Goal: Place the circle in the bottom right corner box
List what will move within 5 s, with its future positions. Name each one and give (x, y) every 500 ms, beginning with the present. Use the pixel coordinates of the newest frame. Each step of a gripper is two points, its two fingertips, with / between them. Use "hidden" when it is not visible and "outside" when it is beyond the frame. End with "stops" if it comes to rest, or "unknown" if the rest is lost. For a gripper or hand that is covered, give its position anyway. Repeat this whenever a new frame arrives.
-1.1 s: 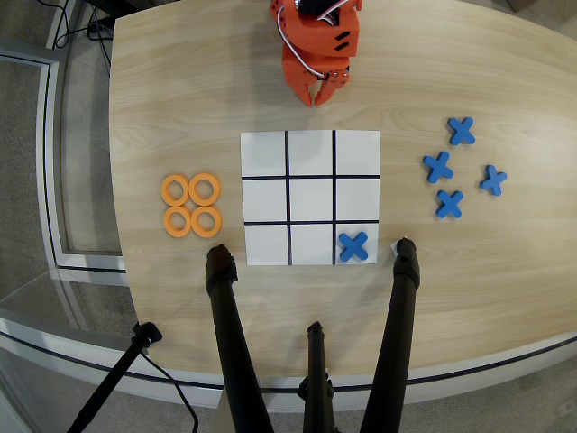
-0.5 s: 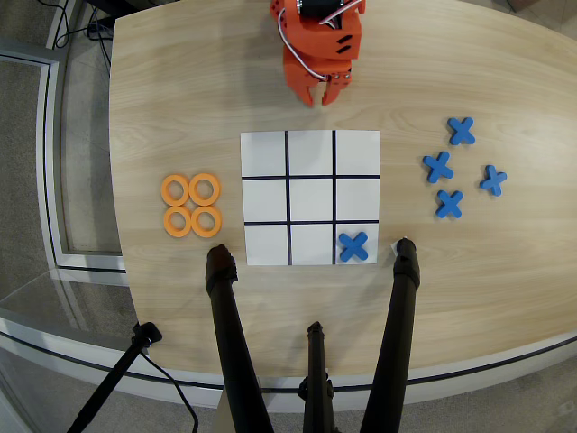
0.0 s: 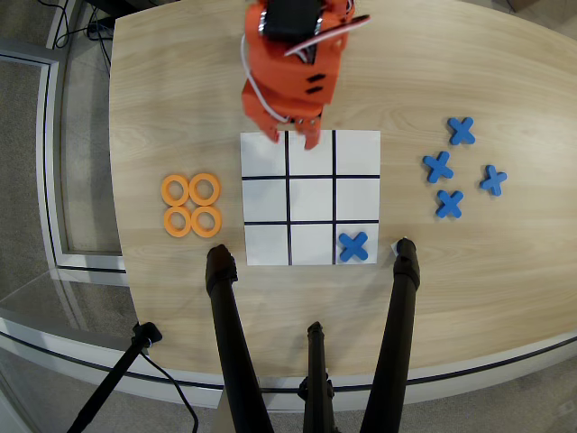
gripper: (279, 144)/(304, 151) (236, 183)/(265, 197) (217, 191)/(244, 206) (206, 197)/(231, 212) (209, 188)/(234, 202) (212, 174)/(236, 189) (222, 141)/(225, 143) (234, 154)/(237, 157) (272, 161)/(275, 162) (270, 162)/(273, 163) (274, 156)/(277, 158)

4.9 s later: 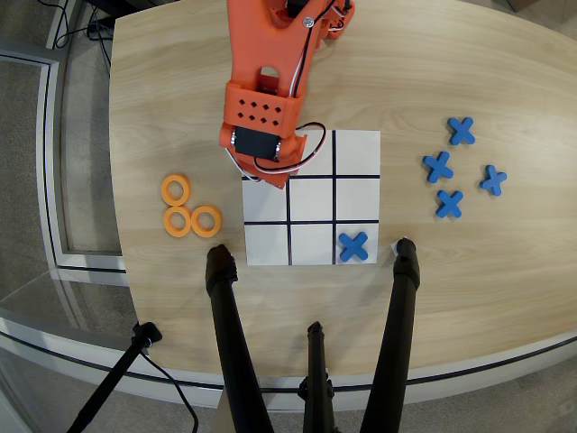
gripper: (272, 158)/(275, 159) (275, 152)/(278, 154) (275, 157)/(278, 159) (275, 157)/(279, 159) (262, 182)/(279, 192) (236, 141)/(259, 149) (264, 92)/(264, 92) (243, 64)/(243, 64) (225, 16)/(225, 16) stops

